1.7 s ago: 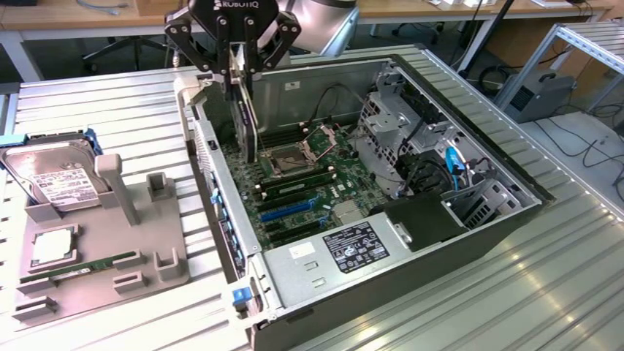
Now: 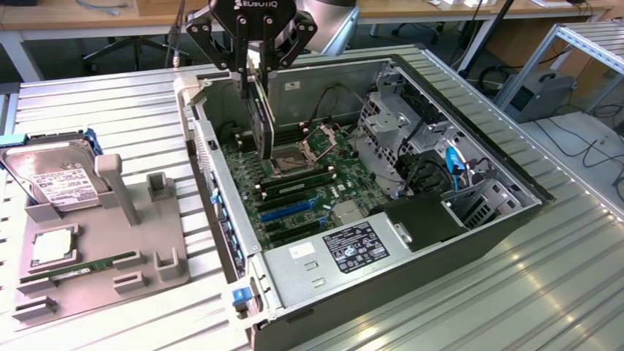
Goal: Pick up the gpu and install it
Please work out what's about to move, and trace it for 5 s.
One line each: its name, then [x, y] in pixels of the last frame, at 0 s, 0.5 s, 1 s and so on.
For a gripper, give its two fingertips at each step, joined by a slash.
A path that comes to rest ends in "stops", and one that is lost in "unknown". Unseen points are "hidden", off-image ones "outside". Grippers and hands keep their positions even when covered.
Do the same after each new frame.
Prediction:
graphics card: [261, 111] [266, 110] [271, 109] [275, 109] [278, 108] [283, 108] [288, 107] [293, 106] [297, 105] [300, 105] [303, 105]
gripper: [261, 92]/[246, 93] [265, 92]/[251, 93] [270, 91]/[255, 92] [274, 91]/[259, 92] [278, 90]/[263, 91] [282, 89]/[268, 90] [286, 89]/[272, 90] [290, 88]/[276, 89] [295, 88]/[281, 89] [300, 88]/[286, 89] [302, 88]/[288, 89]

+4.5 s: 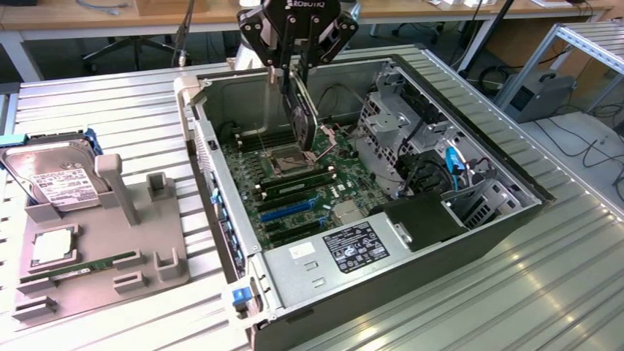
graphics card: [300, 105] [303, 105] [305, 105] [307, 105] [309, 105] [311, 105] [312, 104] [313, 104] stops
gripper: [300, 88]/[286, 89] [302, 88]/[288, 89] [304, 88]/[290, 89] [307, 88]/[293, 89] [309, 88]/[295, 88] [310, 87]/[297, 88] [311, 87]/[298, 88] stops

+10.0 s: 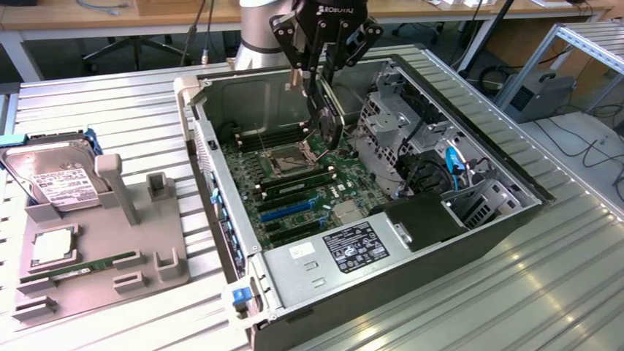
gripper: [323, 90]/[311, 90] [323, 90]/[310, 91] [323, 92]/[310, 93] [323, 93]/[310, 94] [323, 94]/[310, 95] [322, 94]/[310, 95] [322, 95]/[310, 96] [322, 96]/[310, 96] [322, 96]/[310, 97] [322, 98]/[310, 99] [324, 103]/[312, 103]

